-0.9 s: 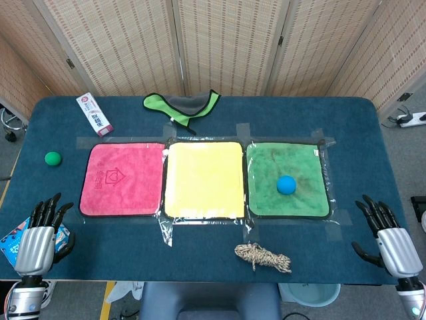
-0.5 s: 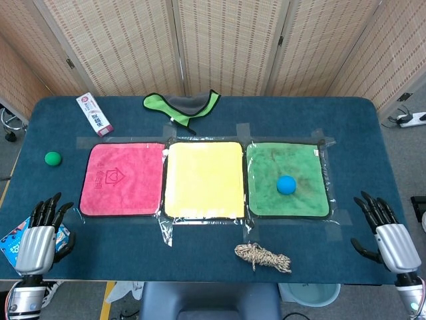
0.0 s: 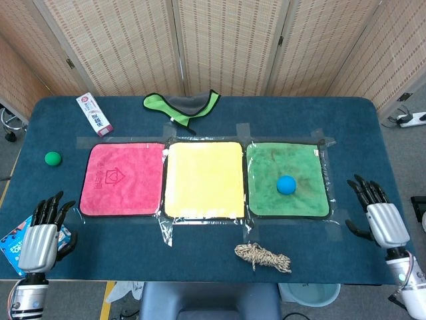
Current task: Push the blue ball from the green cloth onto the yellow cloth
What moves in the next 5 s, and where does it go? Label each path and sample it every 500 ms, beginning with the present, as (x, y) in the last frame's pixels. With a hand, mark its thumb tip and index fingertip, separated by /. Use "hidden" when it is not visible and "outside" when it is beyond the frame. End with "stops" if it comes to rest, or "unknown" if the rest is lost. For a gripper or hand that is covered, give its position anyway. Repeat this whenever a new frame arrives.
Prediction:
blue ball: (286, 185) (286, 185) (286, 185) (284, 185) (270, 189) (263, 191) (258, 191) (248, 191) (239, 195) (239, 194) (234, 191)
left robot hand: (75, 232)/(75, 201) (71, 233)/(70, 203) (69, 232)/(69, 203) (66, 233)/(65, 205) (63, 234)/(61, 206) (63, 235)/(62, 206) (62, 236)/(61, 207) (59, 237)/(58, 208) (58, 237)/(56, 208) stops
right robot hand: (346, 221)/(347, 181) (329, 199)/(327, 162) (310, 191)/(310, 150) (294, 184)/(291, 145) (280, 181)/(278, 141) (278, 188)/(275, 147) (272, 192)/(266, 152) (258, 187)/(251, 148) (254, 186)/(246, 145) (260, 201)/(248, 162) (240, 199)/(225, 161)

